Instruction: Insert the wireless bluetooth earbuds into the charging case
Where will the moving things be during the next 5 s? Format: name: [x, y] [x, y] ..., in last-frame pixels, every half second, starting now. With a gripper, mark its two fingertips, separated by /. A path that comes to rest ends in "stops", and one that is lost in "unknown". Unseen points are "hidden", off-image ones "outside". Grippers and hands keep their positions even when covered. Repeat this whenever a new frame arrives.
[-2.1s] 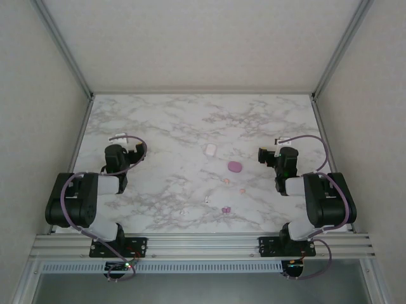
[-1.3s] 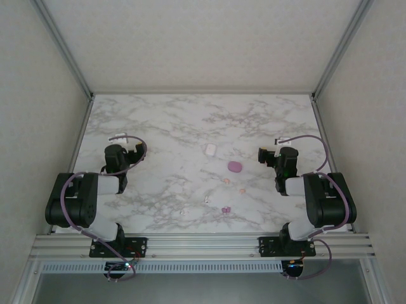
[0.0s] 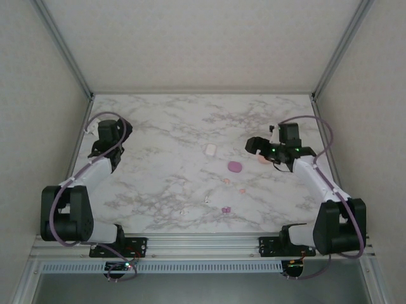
white charging case: [211, 149] [211, 149] [210, 150] [210, 150] [209, 152] [207, 154] [206, 157] [203, 160] [200, 162] [198, 166] [195, 170]
robot's left gripper: [107, 140]/[121, 124] [126, 138]/[142, 125] [141, 147]/[159, 138] [144, 147]/[161, 139] [142, 148]/[161, 141] [141, 147]/[160, 140] [134, 145]/[154, 138] [132, 147]/[153, 141] stops
robot's right gripper: [246, 146]/[262, 152] [222, 137]/[236, 139] [216, 137]/[227, 137] [203, 140]/[213, 141] [202, 149]/[211, 150] [200, 160]/[210, 159] [200, 163]/[205, 150] [197, 170]/[199, 156] [198, 166]/[200, 157] [192, 174]/[194, 165] [197, 179]/[198, 168]

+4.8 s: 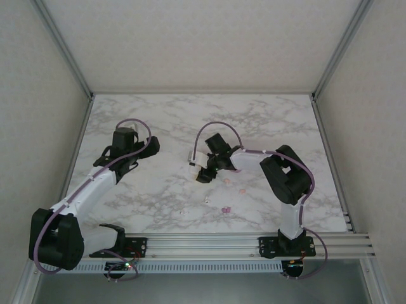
white charging case: [195, 171] [194, 168] [194, 167] [188, 148] [189, 147] [189, 147] [189, 147] [188, 143] [186, 135] stops
robot's left gripper: [132, 147]/[153, 141] [134, 148]/[155, 143] [144, 147]/[162, 142] [168, 147]/[180, 144] [184, 147]/[190, 146] [186, 148]/[189, 148] [187, 148]/[190, 147] [182, 139]/[184, 140] [184, 133]/[186, 136] stops
robot's right gripper: [195, 178]/[197, 167] [194, 174]/[195, 164] [194, 173]/[195, 165] [189, 154]/[191, 146] [188, 153]/[190, 144] [188, 153]/[190, 144] [188, 153]/[190, 144] [195, 139]/[203, 125] [196, 134]/[200, 130] [193, 135]/[198, 130] [190, 128]/[196, 125]

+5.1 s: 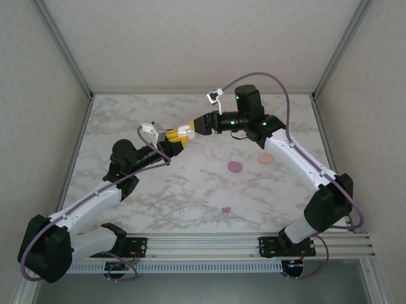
white charging case: [185, 132] [184, 133] [182, 132] [179, 132] [173, 132] [157, 131] [149, 133] [150, 134] [150, 134] [150, 135] [145, 136]
robot's left gripper: [184, 132]/[186, 135] [182, 133]/[184, 136] [181, 133]/[183, 135] [181, 133]/[183, 136] [172, 136]/[175, 138] [155, 134]/[159, 136] [146, 136]/[150, 138] [147, 138]/[151, 139] [147, 138]/[151, 140] [147, 139]/[151, 140] [142, 140]/[146, 141]
robot's right gripper: [189, 126]/[195, 123] [190, 120]/[198, 117] [190, 128]/[197, 123] [189, 123]/[197, 118] [211, 120]/[219, 118] [205, 183]/[213, 181] [199, 195]/[207, 192] [201, 203]/[209, 200] [196, 207]/[204, 205] [192, 205]/[200, 203] [194, 202]/[201, 196]

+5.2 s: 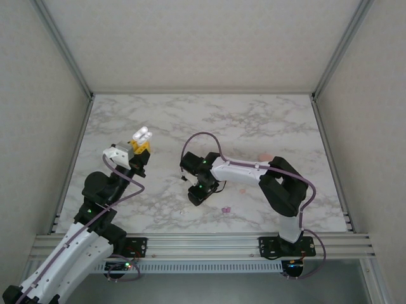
white charging case: [142, 136] [144, 136] [145, 136] [146, 136] [160, 134] [174, 135] [188, 135] [187, 134] [186, 132] [185, 130] [183, 129]
robot's left gripper: [140, 140]/[144, 141] [141, 140]/[146, 142] [142, 140]/[146, 142] [143, 140]/[147, 142] [157, 138]/[161, 139] [180, 139]/[183, 141] [187, 137]/[189, 140] [187, 135]/[190, 138] [185, 134]/[188, 137] [184, 134]/[187, 136] [182, 133]/[185, 135]
robot's right gripper: [194, 203]/[201, 197] [195, 206]/[202, 199] [196, 204]/[202, 199] [196, 202]/[201, 198] [210, 163]/[216, 162] [206, 139]/[212, 138] [194, 131]/[199, 129] [190, 129]/[195, 127] [186, 130]/[191, 127] [184, 134]/[191, 130] [182, 135]/[192, 130]

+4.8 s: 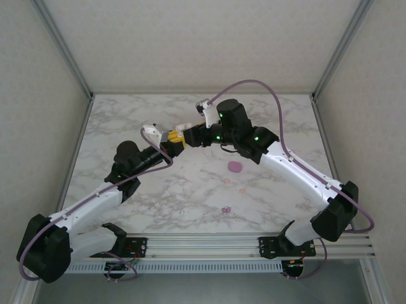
white charging case: [184, 130] [181, 129] [170, 125] [147, 122] [140, 121] stops
white earbud: hidden [185, 130] [174, 125] [151, 122] [143, 121] stops
robot's left gripper: [183, 133]/[185, 135] [180, 132]/[183, 135] [167, 128]/[170, 130] [144, 124]/[148, 125] [133, 124]/[137, 124] [133, 124]/[137, 125] [136, 125]/[139, 125] stops
robot's right gripper: [181, 134]/[191, 129] [189, 130]/[199, 126] [209, 142]/[219, 139] [195, 191]/[203, 186] [177, 216]/[184, 207] [178, 217]/[183, 208] [185, 205]/[190, 201] [194, 192]/[200, 190] [188, 190]/[195, 188] [188, 185]/[196, 183] [186, 183]/[195, 183]

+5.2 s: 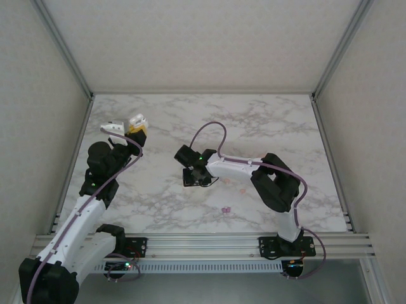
robot's right gripper: [186, 183]/[195, 183] [180, 178]/[189, 176] [186, 180]/[196, 180] [187, 183]/[193, 182] [190, 185]/[193, 183] [194, 187]/[196, 182] [189, 177]/[199, 172] [189, 181]/[200, 184] [190, 186]/[197, 187] stops

